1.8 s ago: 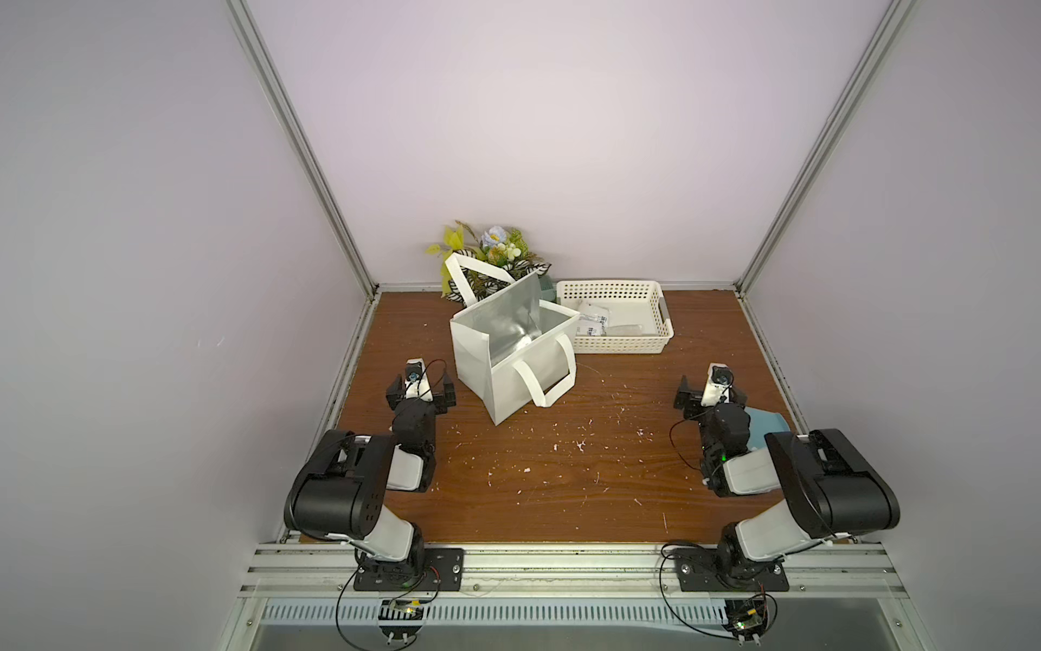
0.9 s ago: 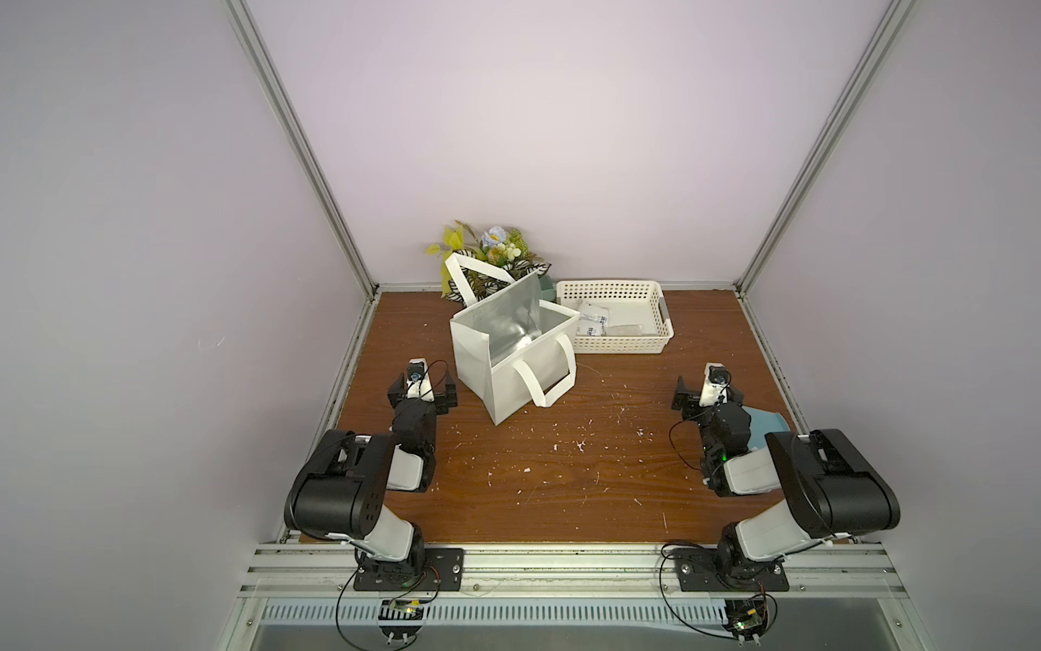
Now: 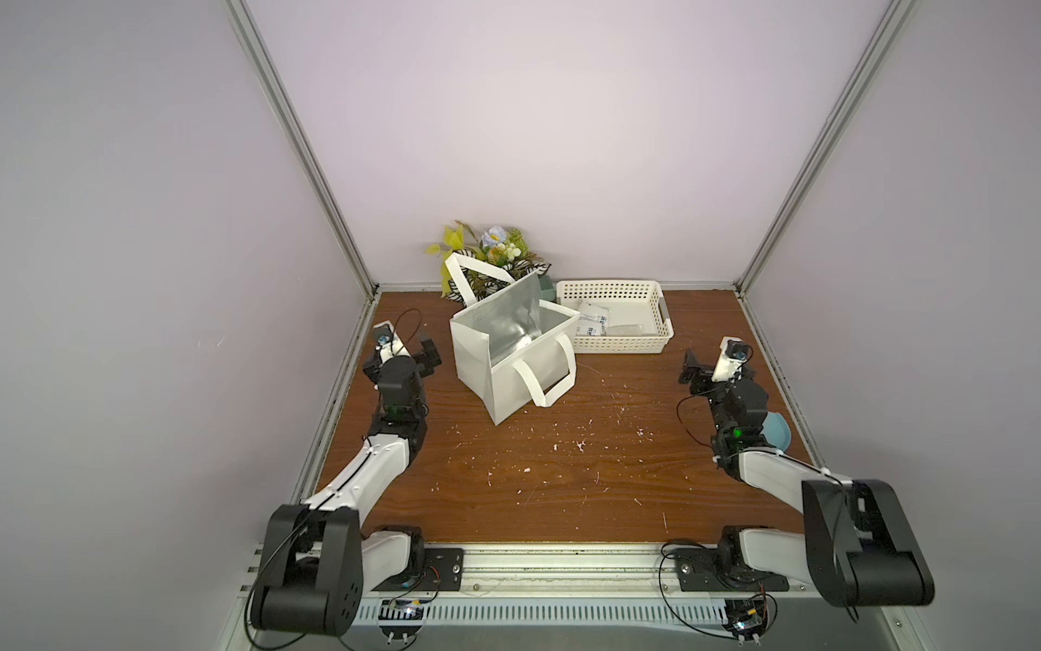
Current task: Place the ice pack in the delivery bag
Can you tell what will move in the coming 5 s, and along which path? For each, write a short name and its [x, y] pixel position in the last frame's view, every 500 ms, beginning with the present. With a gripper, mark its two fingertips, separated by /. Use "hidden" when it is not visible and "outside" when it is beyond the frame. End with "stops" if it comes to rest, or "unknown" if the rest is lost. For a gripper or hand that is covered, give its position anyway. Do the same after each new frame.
white plastic basket: [613, 317] [613, 317] [613, 317] [613, 317] [613, 320] [618, 326] [628, 337] [632, 344] [630, 339] stops
white ice pack: [620, 330] [620, 330] [620, 330] [619, 330] [616, 332] [616, 341] [619, 355] [625, 359] [623, 348] [622, 340] [624, 340]
white ice pack: [595, 316] [595, 316] [595, 316] [595, 316] [595, 317] [600, 324] [609, 336] [613, 344] [614, 334] stops
white ice pack: [589, 327] [589, 327] [589, 327] [588, 327] [585, 329] [586, 336] [594, 354] [599, 359] [596, 342] [596, 330] [598, 327]
robot's left gripper: [377, 349]/[419, 333] [395, 351]/[423, 332] [468, 355]/[496, 340] [470, 356]/[476, 354] [451, 349]/[452, 349] stops
robot's right gripper: [686, 351]/[727, 355] [689, 317]/[726, 332] [663, 320]/[702, 330] [621, 303]/[658, 307] [595, 328]/[617, 328] [606, 352]/[629, 350] [618, 380]/[642, 378] [618, 387]/[646, 385] [607, 358]/[638, 355] [598, 333]/[629, 327] [628, 329]/[648, 328]

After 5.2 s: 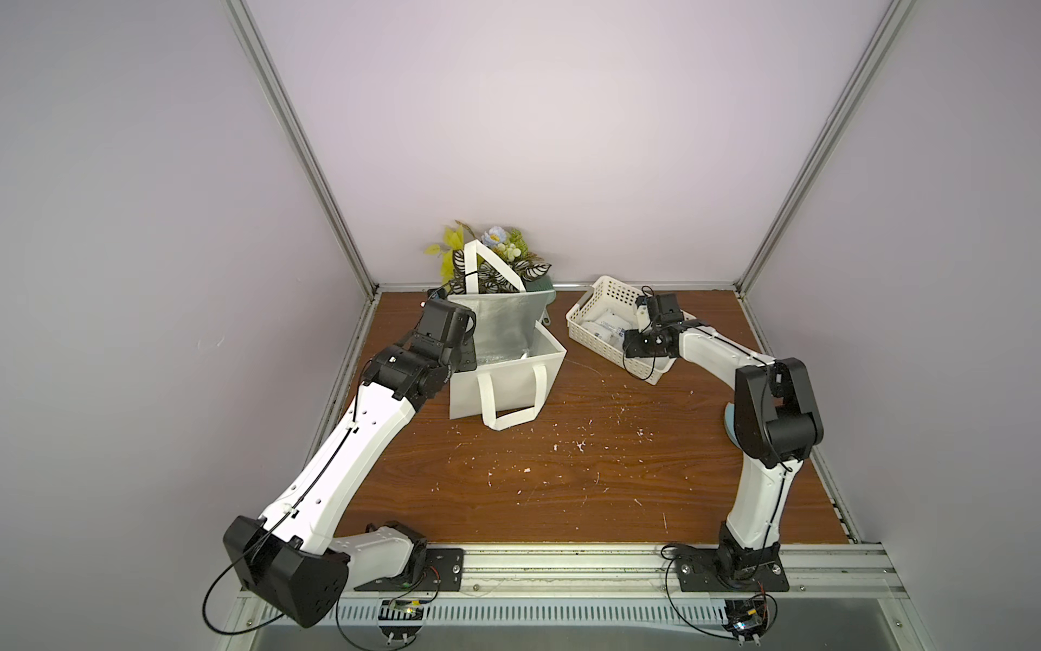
white plastic basket: [629, 330] [626, 352] stops
white ice pack: [625, 340] [618, 361] [610, 366] [608, 368] [606, 365] [605, 365] [605, 365] [602, 365] [599, 360] [598, 330] [597, 298]
white ice pack: [616, 327] [616, 343] stops
robot's right gripper: [622, 346]/[641, 345] [607, 383]/[625, 379] [595, 387]/[621, 382] [597, 384]/[621, 379] [614, 378]/[621, 377] [605, 363]/[632, 356] [593, 351]/[619, 344] [590, 379]/[613, 371] [592, 372]/[609, 367] [602, 371]/[622, 366] [586, 311]/[607, 300]

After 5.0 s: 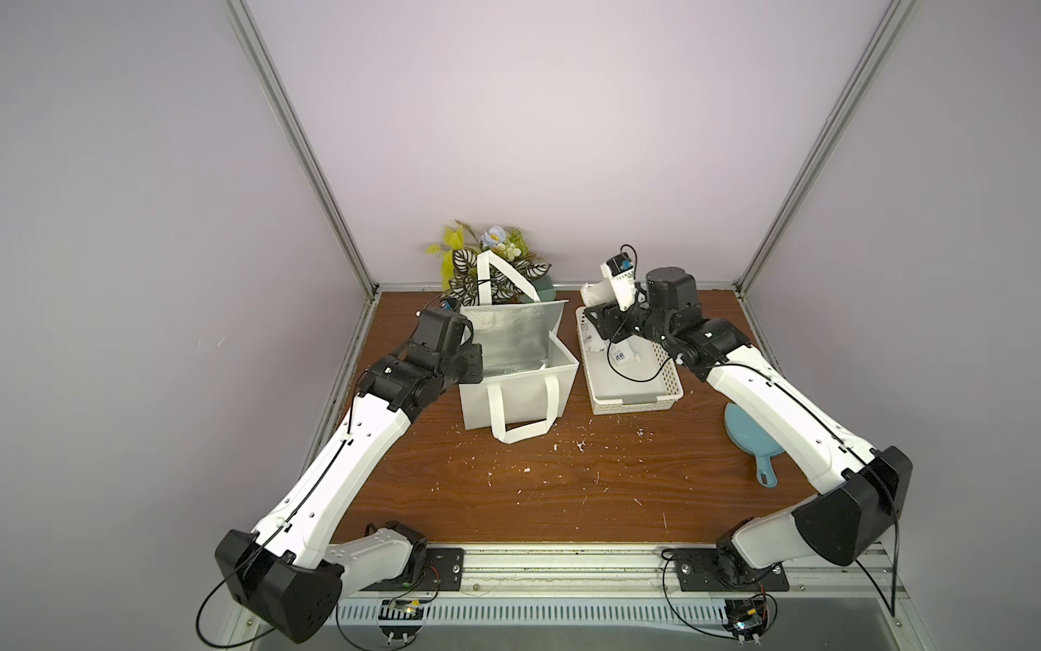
white ice pack: [597, 298] [533, 319] [513, 354] [502, 380] hidden hidden hidden hidden hidden hidden hidden
white ice pack: [618, 348] [618, 348] hidden [618, 348] hidden hidden [618, 348] [618, 348] [615, 345] [617, 338] [613, 315]
robot's right gripper: [586, 311]/[607, 300] [503, 343]/[516, 322] [510, 377]/[521, 356] [503, 402]/[514, 384] [501, 388]/[519, 357] [568, 324]/[601, 298] [604, 331]/[638, 324] [603, 344]/[631, 338] [604, 347]/[629, 341] [609, 348]/[627, 344] [610, 313]/[632, 306]

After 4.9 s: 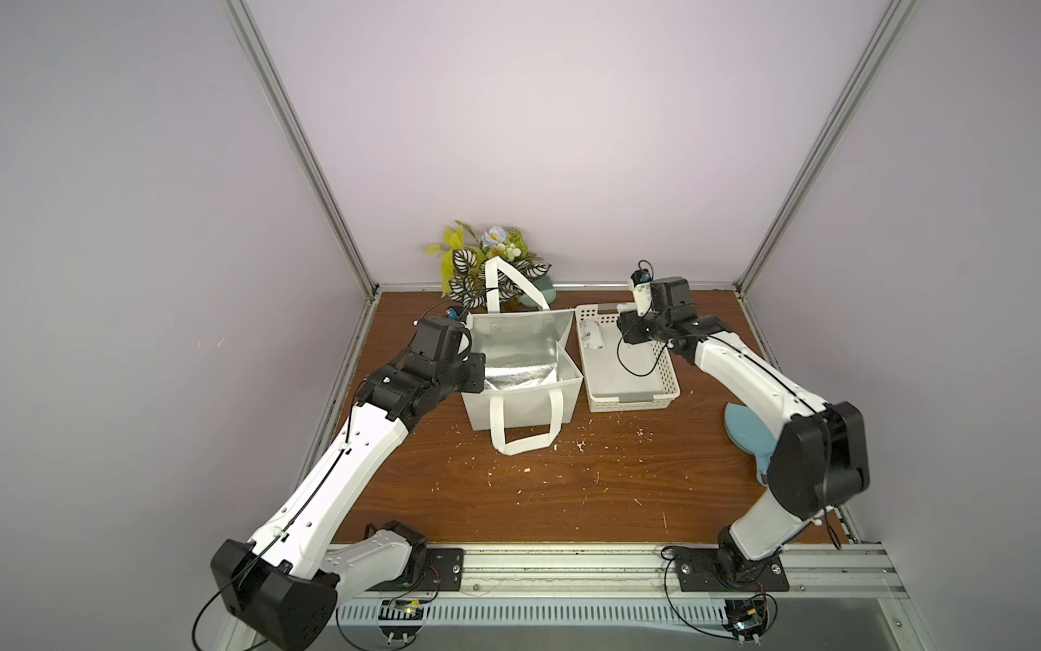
white ice pack: [628, 314] [552, 320] [513, 360] [497, 380] hidden hidden hidden hidden hidden hidden hidden
white ice pack: [592, 334] hidden hidden [592, 334] [592, 334] [592, 334] [592, 334] [591, 334] [589, 329] [601, 322] [600, 285]
robot's right gripper: [617, 322]/[638, 317] [541, 327]/[557, 306] [509, 379]/[518, 358] [504, 403]/[512, 383] [502, 384]/[518, 350] [578, 311]/[612, 283] [593, 322]/[624, 316] [577, 323]/[602, 321] [581, 333]/[597, 332] [594, 337]/[607, 336] [608, 287]/[623, 282]

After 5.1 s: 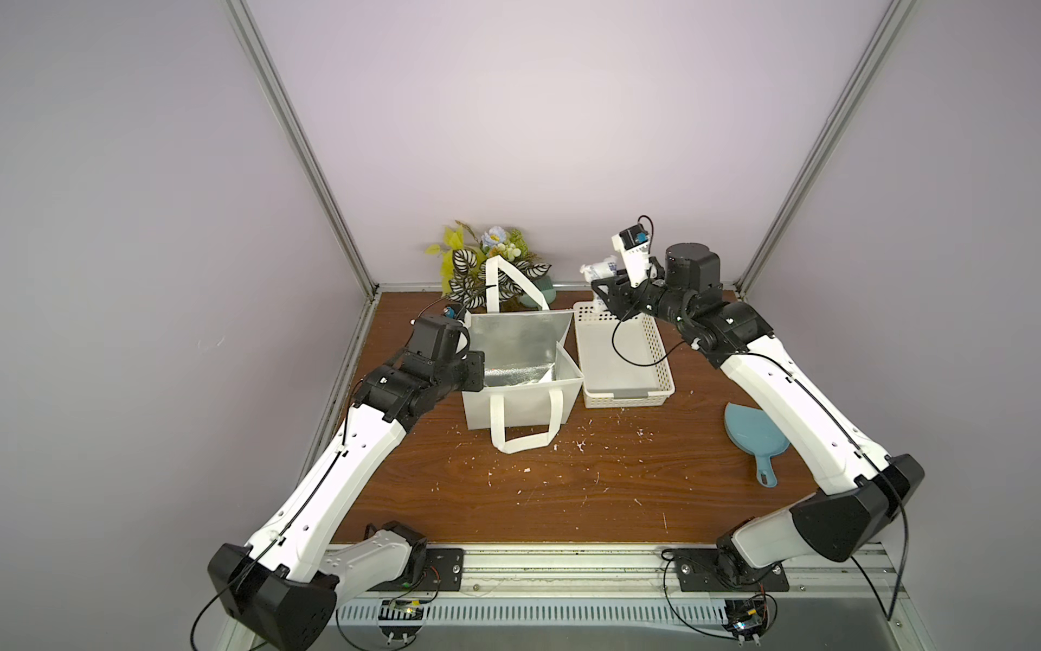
white ice pack: hidden hidden hidden hidden [506, 399] [506, 399] hidden hidden hidden hidden [535, 391]
white ice pack: hidden hidden hidden hidden [527, 394] [527, 394] hidden hidden hidden hidden [551, 384]
white ice pack: [599, 277] [514, 345] [498, 374] [506, 387] [511, 391] [511, 391] hidden hidden hidden hidden [538, 381]
robot's left gripper: [476, 362]/[477, 362] [474, 361]/[475, 361] [474, 364]/[475, 364] [471, 364]/[472, 364] [468, 362]/[469, 362] [470, 363]/[470, 363] [489, 373]/[490, 373] [488, 374]/[504, 370] [464, 341]/[484, 344] [481, 333]/[498, 340] [492, 332]/[503, 337]
robot's right gripper: [592, 283]/[607, 275] [513, 358]/[521, 342] [498, 393]/[510, 370] [505, 366]/[522, 331] [553, 386]/[574, 352] [555, 368]/[561, 361] [566, 322]/[566, 322] [581, 316]/[581, 316] [570, 321]/[592, 302] stops

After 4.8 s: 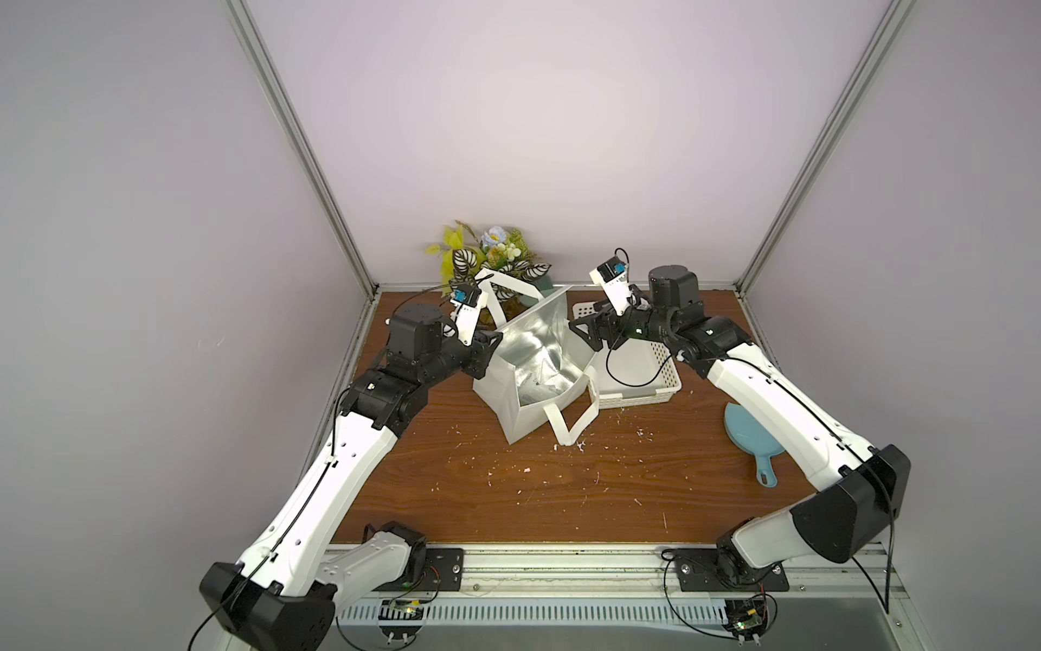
robot's right gripper: [569, 324]/[593, 306] [568, 327]/[592, 309] [568, 327]/[592, 309] [568, 328]/[591, 309] [556, 333]/[577, 312] [517, 366]/[535, 339] [495, 360]/[509, 335] [491, 352]/[502, 332] [486, 350]/[495, 332] [485, 347]/[494, 331] [489, 342]/[491, 337]

